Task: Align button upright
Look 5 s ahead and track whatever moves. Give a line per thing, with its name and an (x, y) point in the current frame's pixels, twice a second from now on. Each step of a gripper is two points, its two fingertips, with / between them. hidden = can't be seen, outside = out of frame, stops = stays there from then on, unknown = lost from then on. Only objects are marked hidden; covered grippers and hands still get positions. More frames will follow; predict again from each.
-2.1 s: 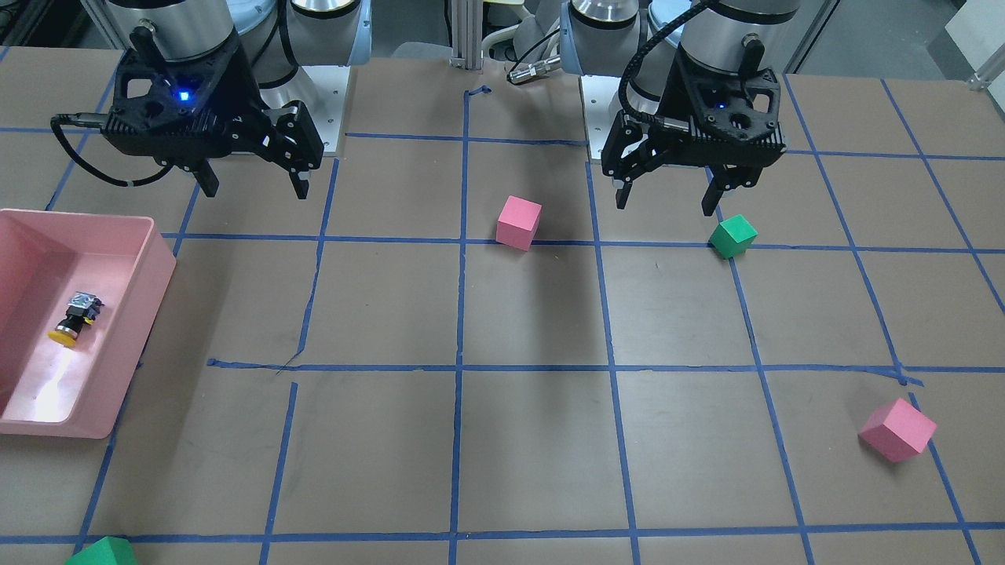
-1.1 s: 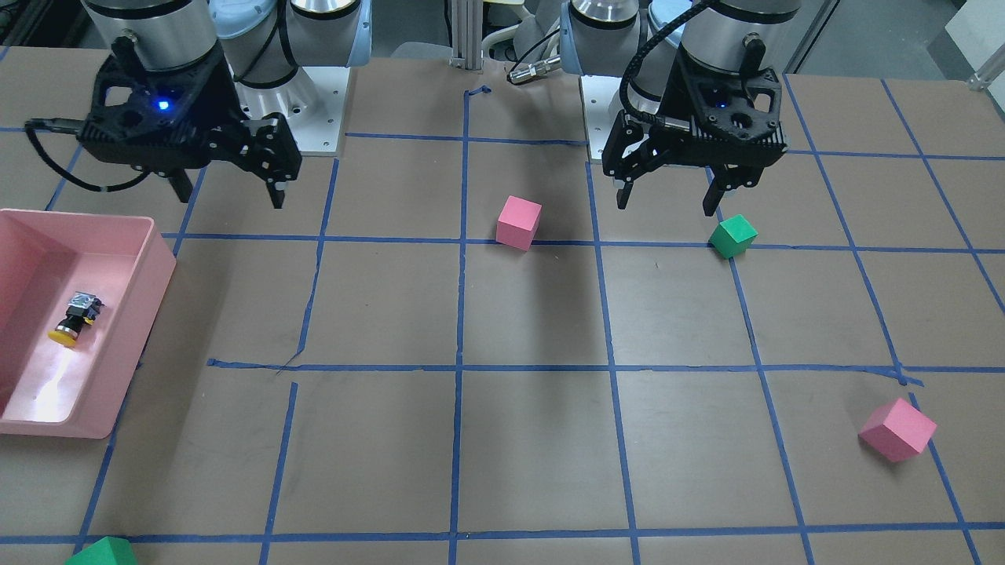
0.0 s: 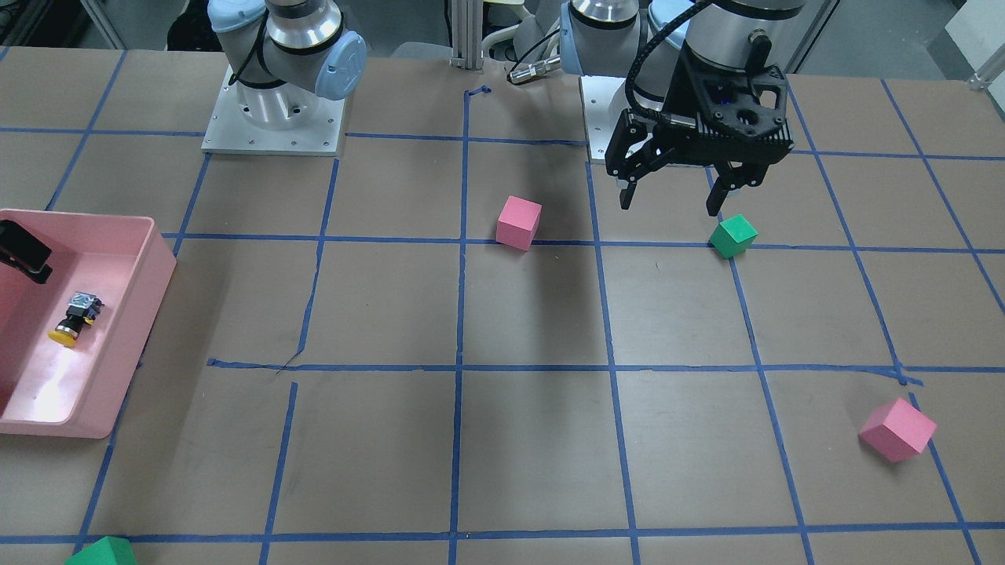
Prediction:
robot's right gripper: (44, 277)/outside (66, 305)/(2, 295) (81, 306)/(19, 300) (83, 306)/(22, 300) (81, 328)/(21, 324) (84, 330)/(23, 329) (86, 329)/(25, 329) (94, 319)/(34, 319) (101, 319)/(43, 320) (109, 316)/(52, 317) (112, 314)/(56, 316)

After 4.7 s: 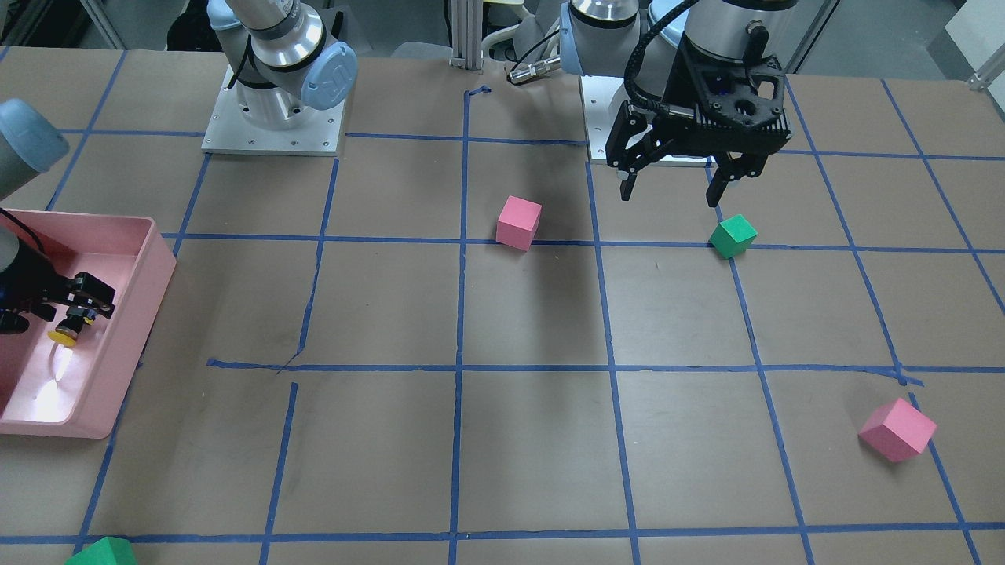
yellow-capped black push button: (75, 319) (75, 319) (75, 319) (74, 318) (71, 316) (41, 316) (11, 318) (146, 311) (338, 300) (440, 303) (467, 302)
robot's right gripper: (112, 315)/(55, 316) (111, 314)/(54, 316) (107, 314)/(50, 314) (104, 313)/(55, 314) (85, 309)/(61, 309) (64, 309)/(39, 309) (22, 307)/outside (143, 294)/(112, 299) (364, 281)/(337, 286) (465, 284)/(440, 289) (479, 290)/(455, 294)

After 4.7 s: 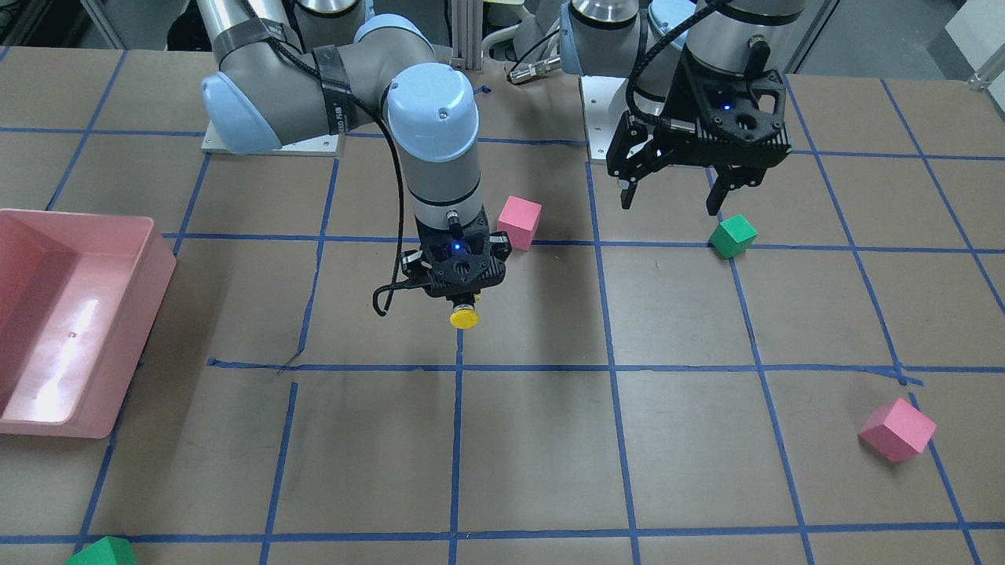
yellow-capped black push button: (463, 306) (470, 298) (477, 291) (483, 283) (487, 282) (491, 281) (489, 291) (481, 312) (473, 334) stops
robot's left gripper: (707, 210)/(628, 205) (713, 216)/(633, 211) (714, 225)/(634, 223) (707, 237)/(629, 235) (703, 242)/(626, 240) (702, 243)/(626, 242) (704, 245)/(627, 243) (704, 246)/(628, 245) (705, 250)/(628, 248) stops
robot's right gripper: (474, 288)/(449, 293) (480, 291)/(457, 291) (491, 289)/(473, 277) (494, 288)/(487, 269) (507, 281)/(505, 261) (508, 281)/(510, 260) (482, 301)/(490, 281) (462, 322)/(476, 306) (460, 338)/(479, 327) (467, 340)/(488, 331) (466, 340)/(487, 331)

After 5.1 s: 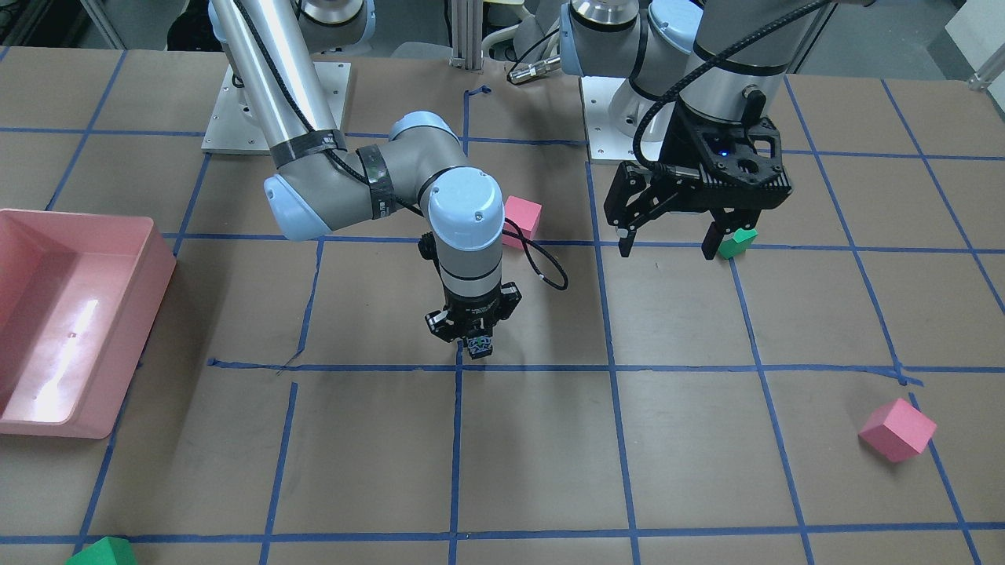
robot's left gripper: (703, 255)/(627, 254) (703, 255)/(626, 254) (704, 256)/(627, 255) (704, 257)/(627, 255) (690, 270)/(617, 274) (640, 283)/(572, 294) (576, 285)/(515, 297) (540, 294)/(483, 307) (521, 308)/(467, 321) (508, 309)/(457, 322) (508, 312)/(463, 325)
robot's right gripper: (466, 339)/(486, 331) (466, 330)/(487, 322) (465, 314)/(492, 302) (446, 309)/(497, 286) (383, 309)/(436, 276) (332, 297)/(378, 253) (316, 279)/(351, 228) (311, 280)/(318, 222) (303, 288)/(281, 233) (305, 296)/(274, 246) (296, 285)/(257, 236)

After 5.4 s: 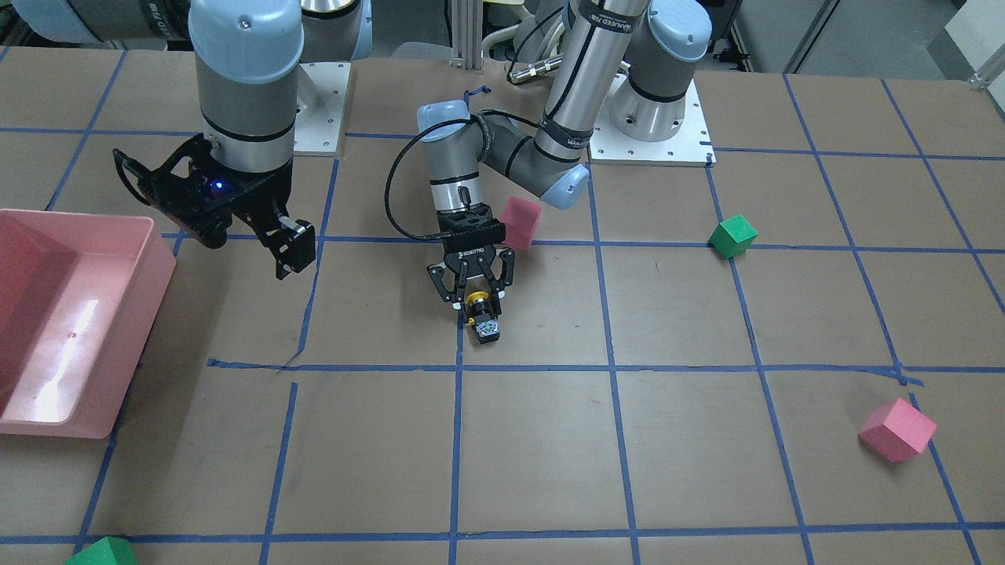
yellow-capped black push button: (482, 317) (480, 315) (478, 315) (483, 337) (478, 338) (468, 329) (461, 323) (463, 330) (466, 336) (468, 343) (467, 349)
robot's left gripper: (498, 315)/(466, 324) (492, 315)/(467, 321) (486, 316)/(467, 320) (487, 335)/(467, 339) (498, 334)/(478, 341) (477, 313)/(461, 326) (456, 314)/(447, 333) (471, 325)/(464, 343) (468, 334)/(461, 351) (462, 334)/(455, 352) (460, 347)/(454, 365)
robot's right gripper: (282, 273)/(227, 230) (287, 257)/(214, 228) (305, 231)/(221, 214) (301, 196)/(214, 188) (302, 178)/(215, 178) (294, 171)/(207, 177) (293, 171)/(206, 177) (296, 168)/(209, 178) (295, 175)/(207, 184) (261, 197)/(171, 195) (260, 201)/(171, 196)

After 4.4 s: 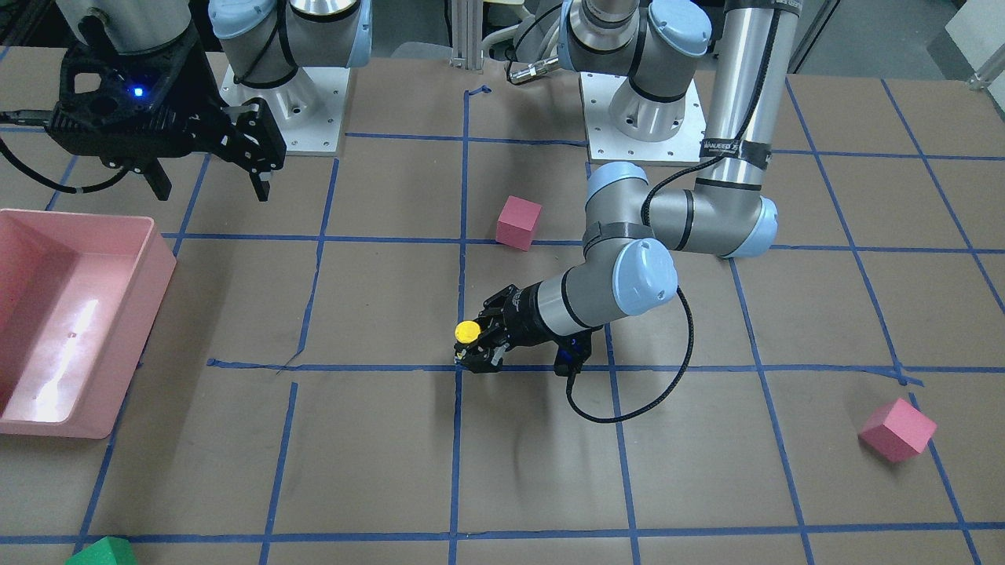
robot's left gripper: (463, 335)/(456, 352) (460, 345)/(454, 363) (460, 351)/(453, 374) (469, 339)/(454, 385) (505, 323)/(472, 364) (589, 276)/(529, 286) (689, 233)/(615, 228) (700, 188)/(623, 171) (704, 192)/(625, 176) (719, 215)/(635, 198) (723, 222)/(639, 207)

